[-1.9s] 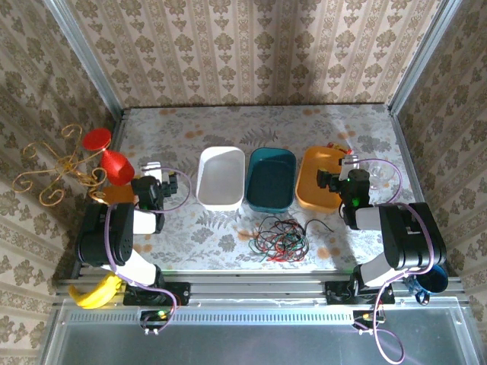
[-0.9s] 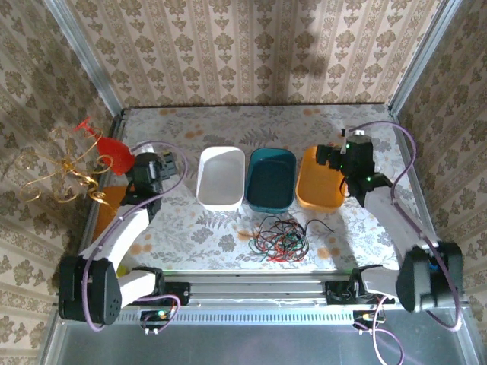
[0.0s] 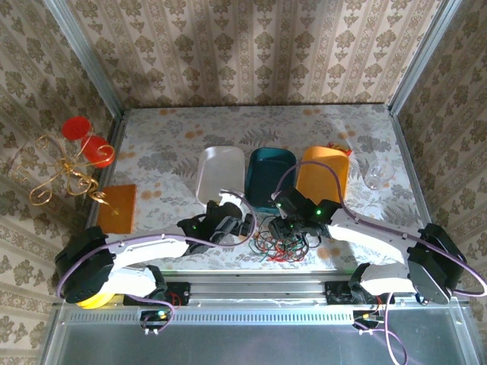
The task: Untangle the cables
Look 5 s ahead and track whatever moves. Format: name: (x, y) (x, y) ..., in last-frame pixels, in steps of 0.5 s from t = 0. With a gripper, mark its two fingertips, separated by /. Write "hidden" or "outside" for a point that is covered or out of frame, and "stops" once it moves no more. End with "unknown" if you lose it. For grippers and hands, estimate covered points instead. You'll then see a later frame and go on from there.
black cable: (277, 230) (280, 224) (285, 198) (313, 160) (323, 169) (316, 188) (314, 192) stops
black cable: (297, 234) (297, 234) (297, 234) (297, 234) (297, 234) (297, 234) (297, 234) (297, 234) (297, 234) (298, 232) (307, 222)
robot's left gripper: (224, 204)/(250, 213) (247, 214)/(267, 234) (260, 213)/(277, 233) (257, 209)/(276, 228) (249, 203)/(272, 219) (252, 203)/(275, 219) (257, 205)/(278, 225) (272, 211)/(288, 234) (276, 217)/(288, 233) (277, 219)/(284, 230) (278, 225)/(279, 226)
robot's right gripper: (274, 229)/(286, 223) (273, 213)/(274, 212) (281, 186)/(282, 186) (320, 150)/(321, 150) (330, 158)/(331, 159) (316, 170)/(336, 178) (297, 217)/(308, 218) (297, 231)/(301, 231) (297, 230)/(304, 230) (304, 228)/(305, 228) (335, 193)/(335, 193)

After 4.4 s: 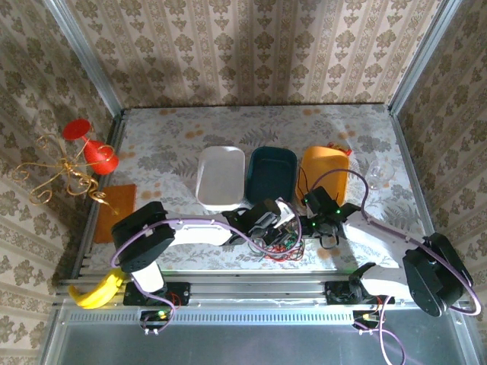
black cable: (297, 233) (303, 227) (324, 202) (337, 168) (355, 112) (346, 125) (323, 177) stops
black cable: (288, 239) (289, 234) stops
robot's left gripper: (276, 217)/(286, 230) (279, 225)/(280, 226) (275, 226)/(276, 227) (273, 225)/(273, 226) (271, 225)/(271, 225) (270, 225)/(271, 225) (268, 223)/(269, 223) (268, 221)/(269, 221) stops
robot's right gripper: (301, 231)/(302, 231) (324, 202)/(325, 202) (375, 166)/(376, 166) (384, 118)/(385, 118) (390, 69)/(391, 69) (385, 67)/(386, 67) (345, 161)/(345, 161) (329, 178)/(331, 178) (323, 159)/(339, 163) (319, 180)/(332, 184) (305, 187)/(310, 188)

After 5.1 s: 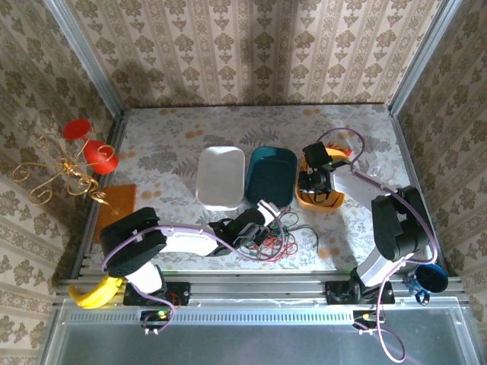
robot's right gripper: (304, 187)/(309, 187) (319, 195)/(334, 198) (344, 183)/(355, 191) (357, 174)/(362, 184) (352, 178)/(355, 188) (351, 175)/(353, 184) (348, 179)/(350, 186) (350, 179)/(350, 179) (343, 173)/(343, 173) (322, 171)/(323, 172) (321, 166)/(331, 172)

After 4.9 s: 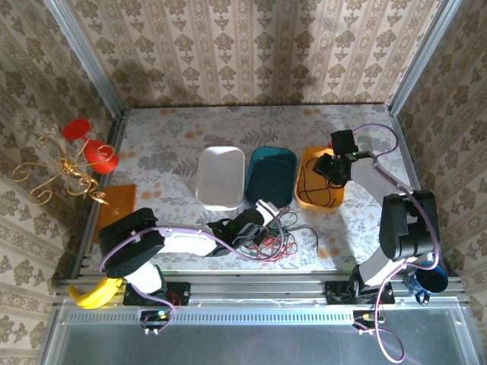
black cable: (291, 232) (291, 232) (291, 232) (291, 232) (298, 228) (309, 208) (321, 184) (328, 171) (328, 173) (327, 176) (323, 182)
robot's left gripper: (267, 217)/(267, 218) (267, 217)/(267, 217) (267, 216)/(268, 216) (267, 216)/(268, 216) (265, 217)/(266, 217) (268, 211)/(268, 212) (252, 218)/(256, 222) (252, 225)/(253, 225) (254, 223)/(254, 223) stops
robot's right gripper: (319, 169)/(328, 175) (310, 180)/(323, 182) (290, 227)/(299, 227) (288, 222)/(297, 222) (293, 216)/(294, 216) (308, 200)/(309, 200) (327, 192)/(327, 192) (347, 155)/(347, 155) (338, 154)/(338, 154) (355, 165)/(355, 165) (332, 180)/(334, 180)

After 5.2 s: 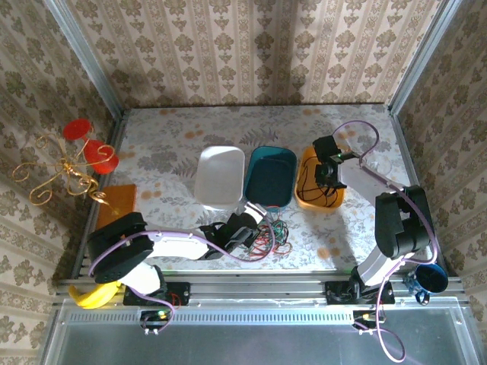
black cable: (274, 231) (274, 231) (274, 231) (275, 229) (279, 218) (294, 197) (325, 169) (352, 143) (347, 135) (323, 171) (323, 176)
green cable: (270, 233) (270, 233) (270, 234) (270, 234) (271, 228) (272, 223) (272, 226) (272, 229) (273, 232) stops
robot's right gripper: (325, 180)/(335, 181) (316, 170)/(332, 172) (270, 225)/(282, 222) (267, 226)/(275, 223) (277, 206)/(278, 206) (304, 175)/(305, 175) (346, 143)/(347, 144) (362, 109)/(363, 110) (351, 103)/(352, 103) (334, 148)/(334, 149) (355, 162)/(357, 163)

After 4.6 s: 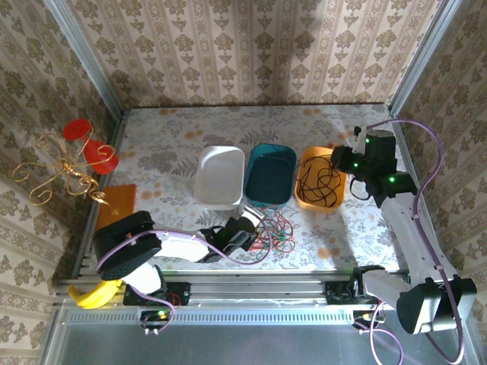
red cable: (268, 231) (268, 231) (268, 231) (268, 231) (268, 231) (267, 231) (264, 229) (258, 224) (252, 220) (241, 210) (218, 190)
red cable: (276, 236) (276, 238) (275, 239) (275, 240) (275, 240) (275, 240) (274, 240) (270, 239) (266, 237) (271, 235) (282, 232)
green cable: (273, 232) (273, 234) (273, 235) (272, 236) (272, 236) (272, 236) (272, 235) (268, 232) (264, 229) (268, 230) (280, 233)
robot's left gripper: (251, 223)/(252, 223) (250, 224)/(251, 224) (251, 224)/(251, 224) (251, 224)/(252, 224) (251, 224)/(252, 224) (251, 223)/(252, 223) (251, 217)/(252, 218) (246, 211)/(246, 211) (245, 211)/(245, 211) (232, 205)/(233, 205) (201, 183)/(201, 183)
robot's right gripper: (334, 152)/(335, 152) (357, 164)/(359, 164) (358, 157)/(360, 158) (333, 161)/(335, 162) (309, 173)/(312, 174) (312, 163)/(329, 171) (289, 193)/(305, 194) (262, 226)/(275, 222) (261, 232)/(271, 229) (276, 231)/(278, 230) (294, 232)/(297, 232)

